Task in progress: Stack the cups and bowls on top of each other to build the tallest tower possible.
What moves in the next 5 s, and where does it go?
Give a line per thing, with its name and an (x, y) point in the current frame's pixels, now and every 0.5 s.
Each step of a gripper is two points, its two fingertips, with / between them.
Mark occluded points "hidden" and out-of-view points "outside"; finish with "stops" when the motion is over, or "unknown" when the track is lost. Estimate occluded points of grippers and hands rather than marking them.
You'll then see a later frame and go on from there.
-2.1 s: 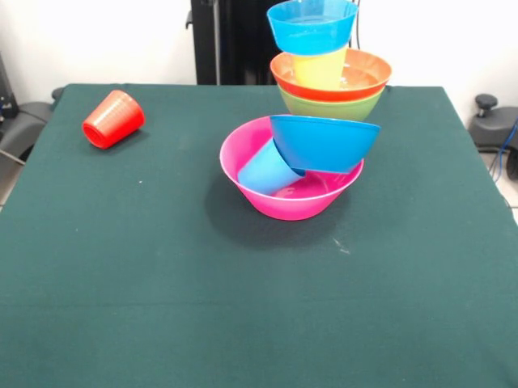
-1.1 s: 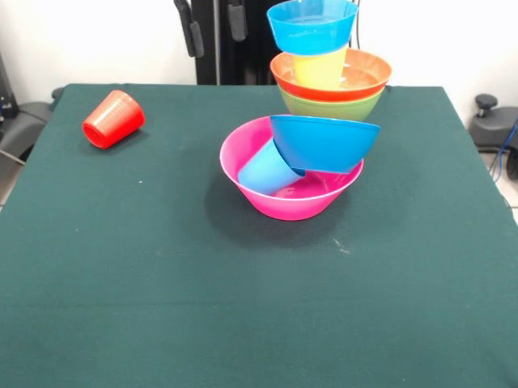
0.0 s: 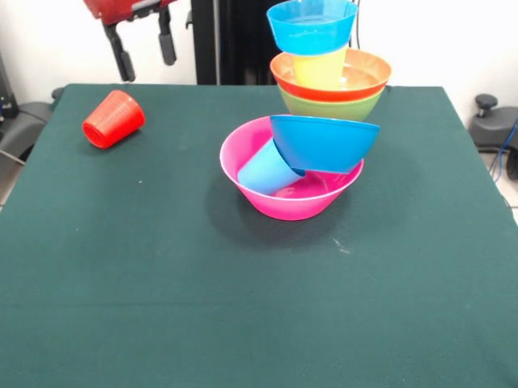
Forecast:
gripper: (171, 63)/(141, 75) (175, 81)/(149, 93) (181, 82)/(159, 93) (149, 78)/(127, 84) (162, 69)/(145, 72) (210, 70)/(199, 72) (198, 75)/(186, 75) (182, 76)/(171, 73) (160, 71)/(146, 64) (121, 62)/(106, 51) (121, 71)/(108, 61)

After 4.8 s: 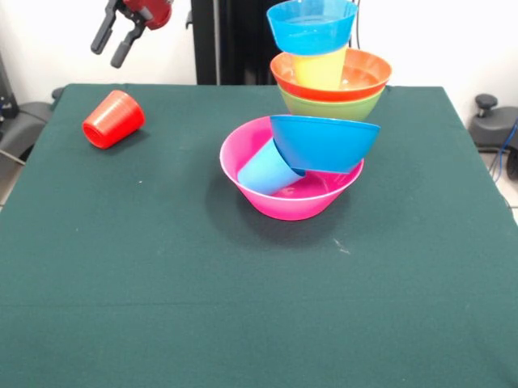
gripper: (118, 67)/(104, 57) (125, 74)/(112, 65) (131, 81)/(118, 73) (135, 89)/(122, 82) (138, 99)/(126, 94) (145, 103)/(133, 99) (145, 103)/(134, 98) (136, 101)/(124, 96) (127, 101)/(115, 95) (135, 104)/(122, 100) (142, 107)/(131, 103)

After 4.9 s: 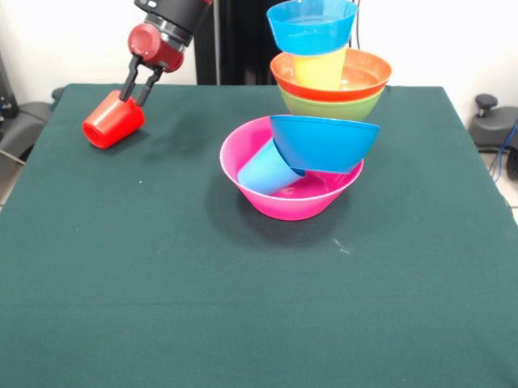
gripper: (141, 107)/(130, 103) (147, 107)/(136, 104) (152, 108)/(142, 106) (144, 104)/(133, 101) (132, 99)/(121, 95) (136, 97)/(126, 94) (132, 101)/(122, 97) (128, 102)/(117, 96) (123, 103)/(113, 93) (125, 106)/(116, 96) (130, 111)/(122, 101)

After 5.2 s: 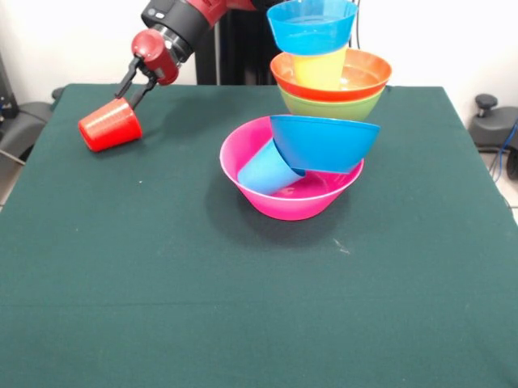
red cup: (111, 125) (109, 125) (106, 124) (101, 126) (99, 129) (100, 129) (100, 129) (100, 129) (98, 128) (98, 131) (100, 139)
gripper: (131, 111)/(123, 101) (130, 112)/(121, 102) (114, 110)/(105, 98) (104, 111)/(96, 97) (111, 120)/(101, 106) (117, 128)/(107, 115) (114, 127)/(104, 114) (107, 121)/(97, 108) (97, 111)/(97, 111) (100, 114)/(100, 114) (107, 128)/(107, 128)

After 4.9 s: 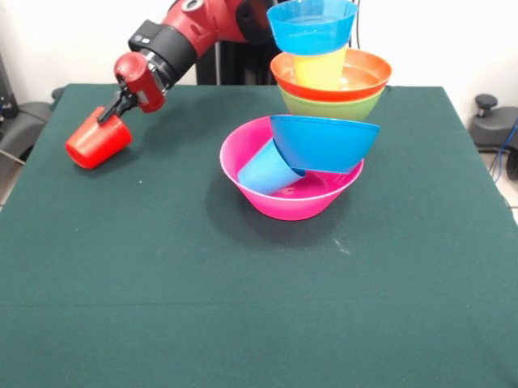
red cup: (99, 138) (109, 149) (152, 151) (182, 144) (202, 137) (202, 127) (233, 95) (231, 68) (202, 57) (195, 33) (232, 7)
translucent blue bowl: (312, 25) (312, 25) (312, 25) (312, 25) (312, 25) (312, 25) (312, 25) (340, 35) hidden hidden hidden
yellow cup: (318, 70) (318, 70) (318, 70) (318, 70) (318, 70) (318, 70) (318, 70) hidden hidden (340, 65) hidden
orange bowl: (331, 78) (331, 78) (331, 78) (331, 78) (331, 78) (331, 78) (331, 78) (338, 79) (339, 82) (319, 82) (283, 81)
green bowl: (331, 98) (331, 98) (331, 98) (331, 98) (331, 98) (331, 98) (331, 98) (335, 96) (333, 96) (315, 97) (284, 96)
gripper: (107, 128)/(107, 128) (122, 145)/(122, 145) (152, 144)/(152, 144) (185, 138)/(185, 138) (200, 129)/(200, 129) (197, 125)/(197, 125) (226, 93)/(226, 93) (253, 56)/(253, 56) (204, 46)/(204, 46) (180, 32)/(180, 32) outside

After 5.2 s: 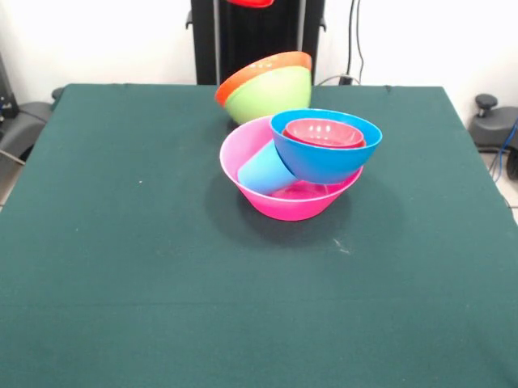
red cup: (253, 0) (289, 2) (327, 18) (334, 52) (327, 77) (331, 74) (335, 69) (327, 72) (315, 77) (303, 88) (298, 92)
orange bowl: (265, 82) (263, 82) (279, 81) (276, 81) (271, 82) stops
gripper: outside outside outside (338, 51)/(338, 51) (325, 77)/(325, 77) (334, 64)/(334, 64) (334, 62)/(334, 62) (325, 65)/(325, 65) (309, 74)/(309, 74) (291, 88)/(291, 88) (291, 89)/(291, 89)

